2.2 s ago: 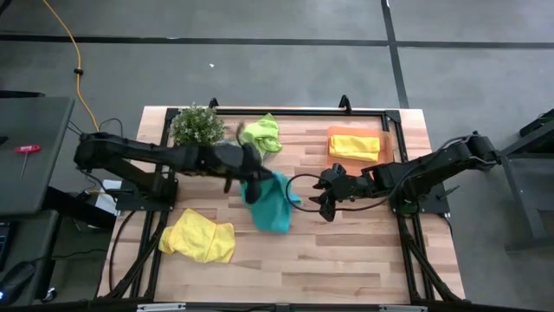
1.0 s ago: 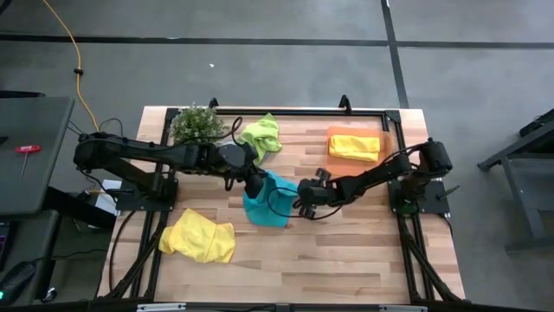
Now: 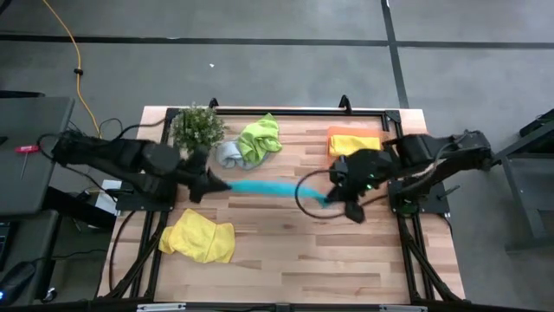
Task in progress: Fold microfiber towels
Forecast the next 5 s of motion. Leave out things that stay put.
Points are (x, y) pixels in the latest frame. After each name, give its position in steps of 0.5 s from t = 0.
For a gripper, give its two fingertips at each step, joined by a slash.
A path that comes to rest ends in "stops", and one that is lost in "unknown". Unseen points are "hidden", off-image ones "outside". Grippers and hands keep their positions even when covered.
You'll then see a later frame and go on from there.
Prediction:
teal microfiber towel: (277, 189) (280, 254) (284, 264) (282, 235) (282, 222) (281, 219) (280, 224) (280, 227) stops
robot's left gripper: (232, 190)/(232, 190) (227, 273)/(227, 273) (235, 230)/(235, 230) (244, 210)/(244, 210) (247, 185)/(247, 185) (245, 193)/(245, 193) (240, 216)/(240, 216) (241, 227)/(241, 227) (241, 228)/(242, 229) (238, 229)/(241, 236) (238, 218)/(240, 227)
robot's right gripper: (326, 202)/(326, 202) (340, 264)/(340, 264) (331, 234)/(331, 234) (323, 215)/(323, 215) (323, 187)/(323, 187) (320, 198)/(320, 198) (320, 228)/(320, 228) (320, 241)/(320, 241) (318, 241)/(318, 241) (317, 242)/(317, 242) (315, 252)/(317, 246)

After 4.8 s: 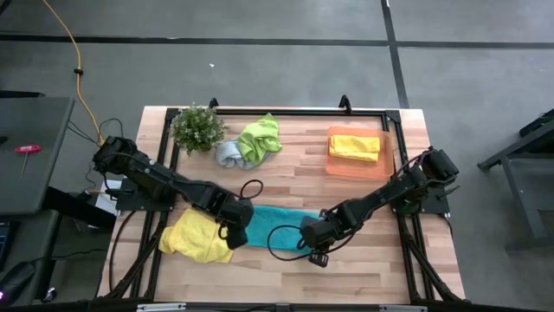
teal microfiber towel: (280, 229) (280, 229) (280, 229) (280, 229) (280, 228) (280, 227) (284, 217) (286, 212) (285, 216) (284, 219) (284, 220)
robot's left gripper: (239, 223)/(242, 232) (245, 212)/(245, 221) (250, 199)/(249, 208) (248, 205)/(248, 213) (248, 208)/(248, 209) (247, 209)/(247, 209) (251, 197)/(251, 197) (251, 188)/(251, 188) (250, 198)/(250, 198) (250, 203)/(250, 203) (248, 208)/(248, 210)
robot's right gripper: (313, 247)/(314, 246) (330, 253)/(332, 242) (347, 251)/(350, 241) (337, 244)/(341, 235) (320, 217)/(323, 210) (316, 226)/(317, 220) (323, 208)/(323, 208) (324, 203)/(324, 203) (326, 216)/(326, 216) (322, 227)/(322, 227) (321, 229)/(322, 226)

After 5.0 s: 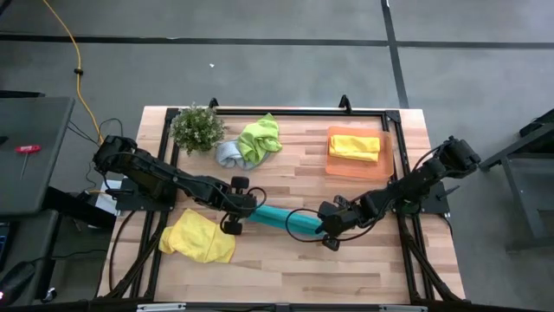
teal microfiber towel: (284, 220) (284, 220) (284, 220) (284, 220) (284, 221) (283, 222) (283, 224) (283, 224) (283, 224) (283, 222) (303, 219)
robot's left gripper: (248, 208)/(248, 210) (242, 213)/(239, 220) (250, 201)/(248, 210) (243, 196)/(242, 203) (256, 196)/(256, 196) (246, 213)/(246, 213) (239, 210)/(239, 210) (224, 215)/(224, 215) (235, 226)/(235, 226) (244, 223)/(244, 223) (243, 216)/(243, 216)
robot's right gripper: (321, 229)/(322, 226) (324, 233)/(327, 222) (329, 234)/(333, 225) (318, 226)/(324, 221) (317, 222)/(322, 217) (317, 225)/(322, 220) (321, 220)/(329, 218) (318, 222)/(326, 220) (316, 222)/(325, 221) (316, 218)/(320, 218) (335, 215)/(335, 215)

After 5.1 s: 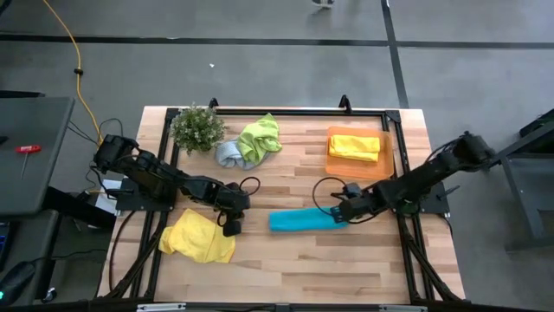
teal microfiber towel: (308, 218) (314, 218) (308, 219) (299, 221) (296, 221) (297, 220) (297, 220) (297, 220) (297, 220) (297, 221) (306, 214)
robot's left gripper: (243, 216)/(243, 216) (264, 218)/(264, 218) (280, 223)/(280, 223) (278, 222)/(278, 222) (278, 221)/(278, 221) (277, 222)/(277, 222) (272, 220)/(272, 220) (274, 211)/(274, 211) (274, 217)/(274, 217) (271, 211)/(271, 211) (243, 182)/(243, 182)
robot's right gripper: (343, 214)/(343, 214) (348, 212)/(348, 212) (328, 212)/(328, 212) (301, 219)/(301, 219) (287, 221)/(287, 221) (283, 216)/(290, 214) (309, 218)/(315, 208) (303, 215)/(305, 204) (304, 222)/(304, 210) (308, 224)/(308, 221) (313, 215)/(313, 215)

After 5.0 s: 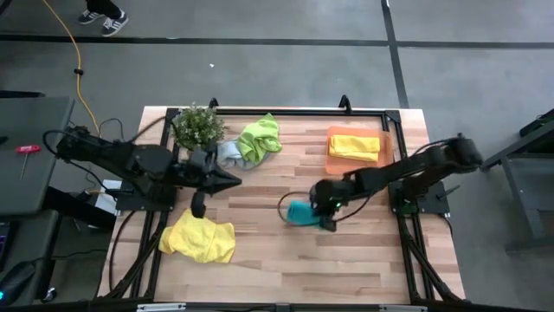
teal microfiber towel: (306, 214) (343, 162) (350, 159) stops
robot's left gripper: (243, 182)/(243, 182) (241, 182)/(241, 182) (242, 182)/(242, 182) (242, 182)/(242, 182) (241, 182)/(241, 182) (241, 183)/(241, 183) (241, 181)/(241, 181) (243, 179)/(243, 179) (251, 187)/(251, 187) (233, 220)/(232, 226) (233, 217)/(232, 227)
robot's right gripper: (313, 215)/(313, 215) (350, 165)/(350, 165) (357, 159)/(357, 159) (351, 160)/(351, 160) (348, 163)/(348, 161) (351, 150)/(354, 141) (333, 149)/(337, 142) (318, 164)/(319, 158) (311, 178)/(311, 171) stops

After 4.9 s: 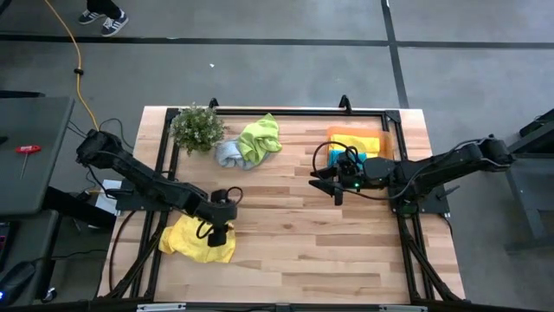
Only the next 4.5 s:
yellow microfiber towel: (198, 237) (198, 237) (202, 233) (238, 215) (264, 205) (266, 205) (265, 205) (264, 205) (263, 203) (269, 182)
robot's left gripper: (233, 220)/(233, 229) (232, 220)/(231, 229) (232, 222)/(232, 223) (269, 195)/(269, 195) (260, 207)/(260, 207) (240, 220)/(240, 220) (244, 219)/(244, 219) (244, 219)/(244, 219) (240, 216)/(240, 216) (234, 164)/(234, 164)
robot's right gripper: (309, 182)/(310, 175) (309, 182)/(311, 175) (309, 183)/(311, 175) (309, 183)/(311, 175) (309, 186)/(310, 178) (303, 199)/(306, 192) (282, 208)/(284, 199) (278, 202)/(281, 193) (282, 195)/(282, 195) (311, 166)/(311, 166)

